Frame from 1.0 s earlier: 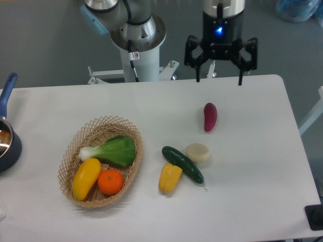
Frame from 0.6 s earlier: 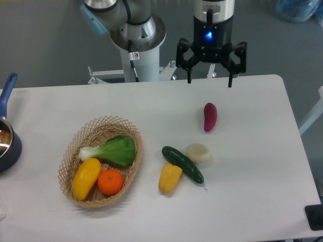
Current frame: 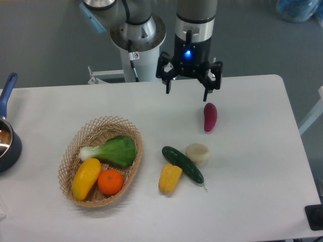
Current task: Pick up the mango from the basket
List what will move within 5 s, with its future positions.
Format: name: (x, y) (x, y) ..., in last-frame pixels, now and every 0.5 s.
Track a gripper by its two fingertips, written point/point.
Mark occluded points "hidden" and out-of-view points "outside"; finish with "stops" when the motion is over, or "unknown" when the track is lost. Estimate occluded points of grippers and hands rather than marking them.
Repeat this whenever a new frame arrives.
yellow mango: (86, 178) (86, 178) (86, 178) (86, 178) (86, 178) (86, 178) (86, 178) (86, 178) (85, 178) (85, 177) (112, 172)
gripper: (208, 98)/(174, 92) (171, 124)/(138, 117) (134, 150)/(104, 139) (114, 168)/(86, 159) (111, 179)/(85, 170) (105, 184)/(81, 171) (104, 184)/(81, 172) (103, 185)/(80, 173) (97, 183)/(87, 177) (94, 182)/(86, 177) (112, 177)/(103, 174)

